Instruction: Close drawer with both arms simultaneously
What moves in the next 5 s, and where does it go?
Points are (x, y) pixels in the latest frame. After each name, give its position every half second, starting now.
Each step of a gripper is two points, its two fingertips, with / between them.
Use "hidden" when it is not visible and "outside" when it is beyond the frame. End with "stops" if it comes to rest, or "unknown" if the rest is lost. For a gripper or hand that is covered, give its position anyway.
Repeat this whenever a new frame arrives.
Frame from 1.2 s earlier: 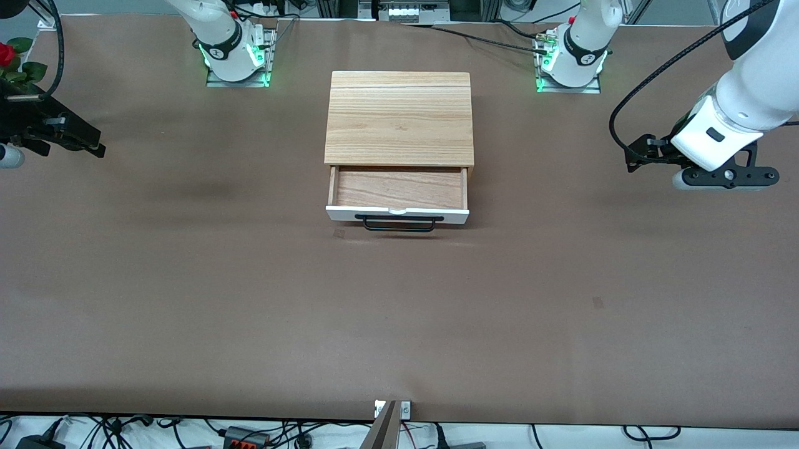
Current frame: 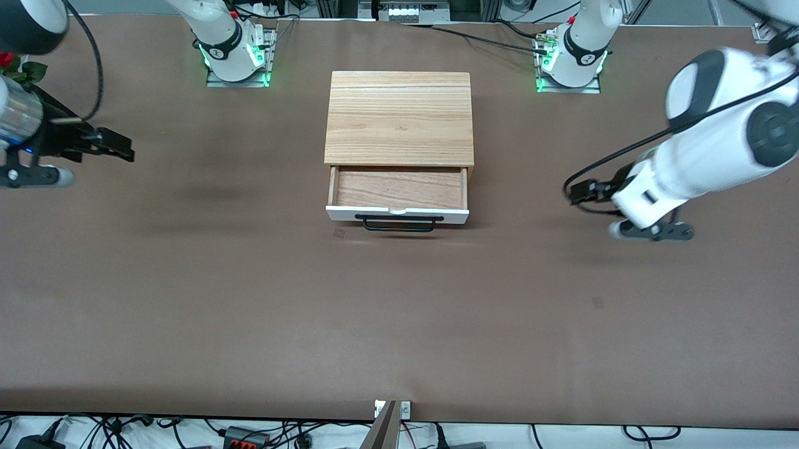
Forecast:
white-fronted wooden drawer: (398, 172) (398, 172) (398, 172) (398, 172) (398, 172) (398, 170) (398, 162) (399, 145) (399, 134) stops
robot's left gripper: (574, 201)/(616, 203) (498, 225)/(536, 226) (456, 227)/(492, 230) (451, 226)/(486, 229) (446, 223)/(481, 226) (443, 218)/(478, 222) (440, 207)/(475, 212) (440, 193)/(475, 198) (443, 182)/(478, 188) (443, 179)/(478, 185) (447, 187)/(482, 192)
robot's right gripper: (82, 157)/(129, 157) (144, 190)/(188, 184) (238, 229)/(274, 220) (307, 243)/(338, 235) (324, 233)/(355, 226) (327, 229)/(357, 221) (329, 219)/(359, 211) (329, 203)/(359, 194) (326, 186)/(355, 178) stops

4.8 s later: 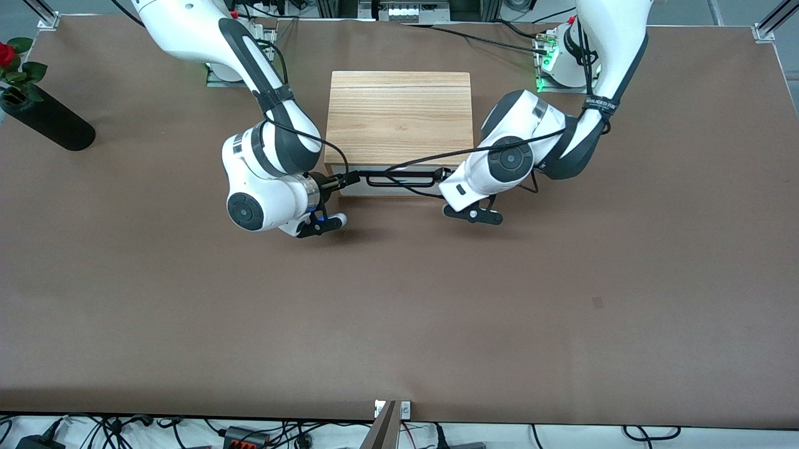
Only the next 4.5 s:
robot's left gripper: (445, 182)/(479, 188) (452, 196)/(487, 200) (483, 223)/(520, 224) (559, 219)/(600, 219) (640, 214)/(687, 210) (650, 193)/(698, 188) (649, 180)/(697, 174) stops
robot's right gripper: (326, 185)/(355, 176) (314, 194)/(344, 185) (261, 222)/(299, 209) (173, 218)/(219, 209) (84, 192)/(138, 191) (80, 179)/(133, 178) (73, 165)/(120, 166) (44, 134)/(90, 142) (49, 140)/(95, 149) (52, 141)/(98, 149)

